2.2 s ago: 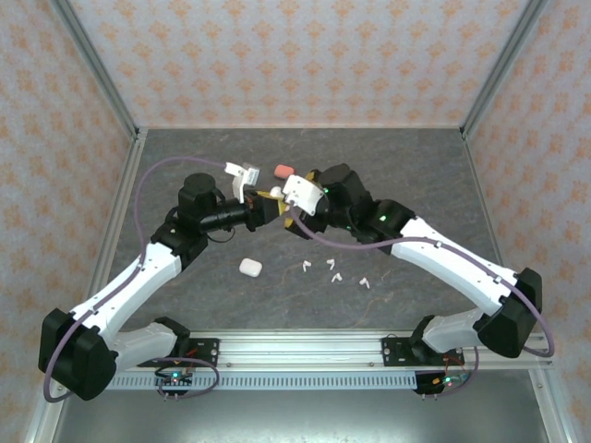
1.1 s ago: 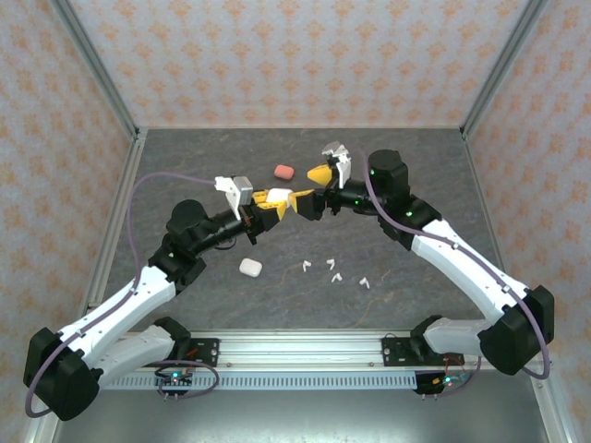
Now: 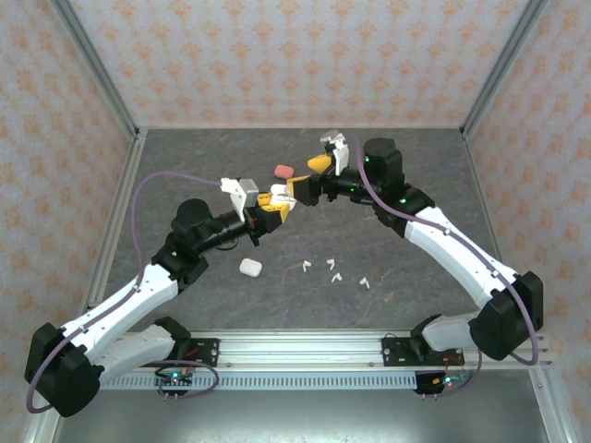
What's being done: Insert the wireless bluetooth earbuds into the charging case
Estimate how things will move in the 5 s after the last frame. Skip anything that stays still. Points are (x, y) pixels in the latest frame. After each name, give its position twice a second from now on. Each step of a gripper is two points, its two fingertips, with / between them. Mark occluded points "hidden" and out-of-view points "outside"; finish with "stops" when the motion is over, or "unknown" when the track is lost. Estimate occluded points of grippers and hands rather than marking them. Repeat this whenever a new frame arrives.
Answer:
white charging case: (282, 197) (274, 197) (269, 197) (269, 197) (269, 197) (269, 197) (270, 197) stops
white earbud: (307, 265) (307, 265) (307, 265) (307, 265) (307, 265) (302, 260) (299, 207) (290, 176) (277, 191) (274, 195) (270, 197)
robot's left gripper: (285, 200)/(288, 205) (276, 200)/(279, 206) (271, 201)/(275, 206) (270, 201)/(274, 206) (271, 200)/(275, 206) (271, 200)/(275, 206) (272, 201)/(276, 206) (273, 201)/(277, 206) stops
robot's right gripper: (289, 182)/(308, 164) (304, 184)/(327, 173) (296, 241)/(310, 237) (298, 266)/(310, 261) (302, 266)/(310, 262) (302, 262)/(307, 260) (300, 193)/(305, 191) (294, 172)/(298, 168) (279, 188)/(282, 183) (272, 195)/(276, 189) (269, 200)/(273, 194)

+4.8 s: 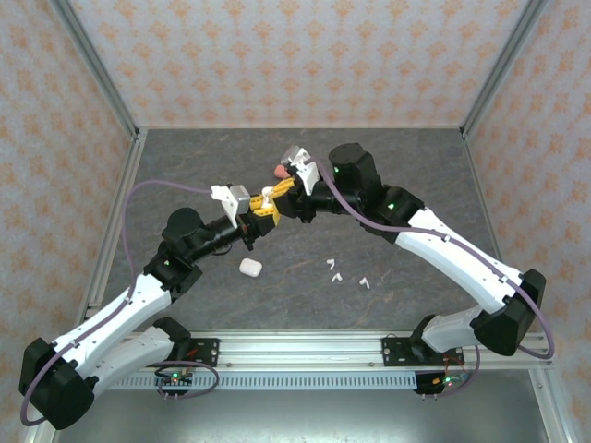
white earbud: (331, 264) (331, 264) (331, 264) (331, 264) (331, 264) (332, 263) (333, 262) hidden hidden (285, 191) (282, 194)
robot's right gripper: (270, 199)/(273, 193) (270, 201)/(277, 189) (302, 167)/(316, 161) (321, 219)/(337, 217) (323, 251)/(337, 248) (325, 260)/(337, 257) (330, 261)/(337, 259) (325, 214)/(332, 212) (308, 176)/(315, 173) (285, 190)/(291, 185) (283, 190)/(289, 185)

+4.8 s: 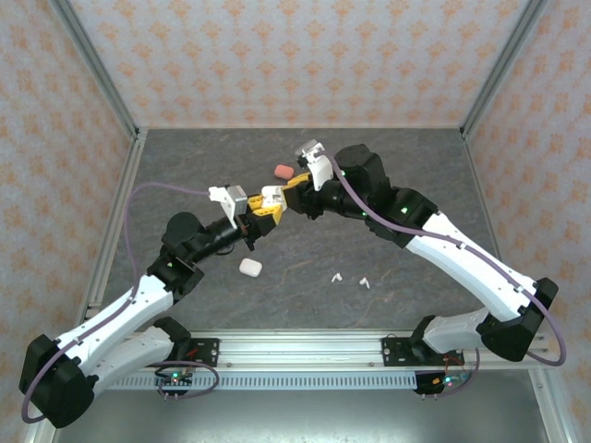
white charging case: (275, 197) (275, 197) (275, 197) (275, 197) (276, 197) (276, 198) (278, 201) (281, 200) (281, 214) (283, 227) (287, 235)
robot's left gripper: (277, 200)/(281, 205) (277, 200)/(281, 205) (277, 200)/(281, 205) (278, 201)/(281, 206) (277, 201)/(281, 206) (279, 200)/(283, 205) (280, 200)/(283, 205) (282, 195)/(286, 199) (280, 220)/(285, 221) (281, 230)/(286, 230) (277, 230)/(287, 230)
robot's right gripper: (283, 190)/(289, 185) (282, 195)/(288, 189) (280, 199)/(287, 193) (286, 187)/(299, 180) (282, 192)/(292, 186) (274, 199)/(279, 194) (282, 191)/(286, 183) (311, 164)/(333, 161) (324, 170)/(352, 172) (328, 170)/(356, 171) (329, 172)/(358, 173)

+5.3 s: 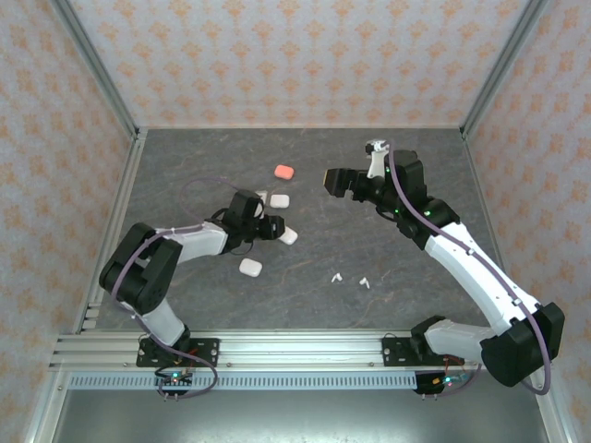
white charging case: (250, 268) (250, 268) (250, 268) hidden hidden hidden (278, 218) (284, 197) (279, 193) stops
robot's left gripper: (270, 225)/(282, 225) (227, 196)/(246, 193) (206, 211)/(224, 204) (201, 213)/(219, 205) (202, 216)/(219, 208) (204, 217)/(221, 208) (225, 210)/(236, 204) (253, 187)/(262, 188) (266, 192)/(273, 194) (278, 194)/(280, 195) (271, 190)/(274, 191)
robot's right gripper: (329, 174)/(358, 174) (301, 204)/(330, 198) (251, 266)/(273, 245) (242, 282)/(259, 258) (247, 280)/(260, 261) (259, 271)/(267, 260) (282, 226)/(292, 215) (286, 206)/(294, 192) (278, 205)/(285, 190) (279, 206)/(287, 189) (295, 199)/(311, 176)

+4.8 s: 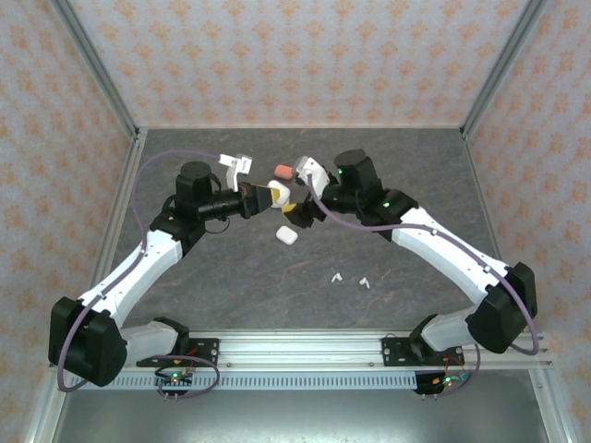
robot's right gripper: (285, 207)/(300, 181) (291, 191)/(303, 173) (285, 193)/(297, 179) (288, 181)/(301, 168) (296, 184)/(310, 172) (289, 186)/(304, 176) (308, 195)/(326, 187) (330, 264)/(346, 262) (335, 271)/(345, 270) (334, 273)/(343, 272) (334, 276)/(341, 275)

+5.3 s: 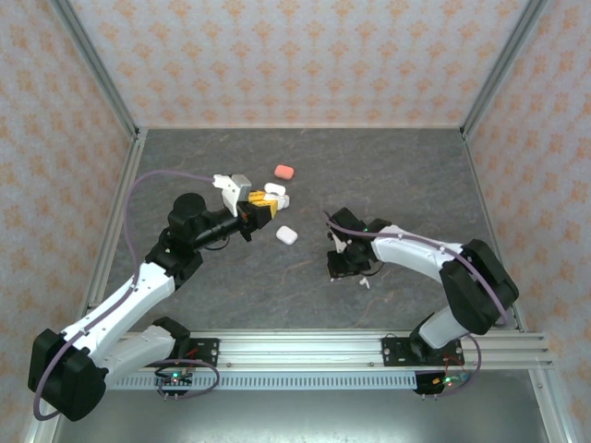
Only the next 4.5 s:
white charging case: (273, 195) (275, 196) (282, 199) stops
white earbud: (335, 277) (312, 197) (284, 194) (280, 196) stops
robot's left gripper: (273, 198)/(276, 201) (274, 199)/(278, 202) (279, 202)/(282, 206) (283, 205)/(286, 209) (282, 205)/(285, 209) (283, 204)/(285, 209) (281, 201)/(284, 205) stops
robot's right gripper: (335, 273)/(340, 272) (315, 195)/(320, 193) (287, 191)/(292, 187) (282, 193)/(287, 188) (280, 198)/(285, 193) (279, 196)/(289, 189) (290, 190)/(300, 184) (287, 192)/(297, 186) (285, 192)/(297, 185) (325, 186)/(341, 183)

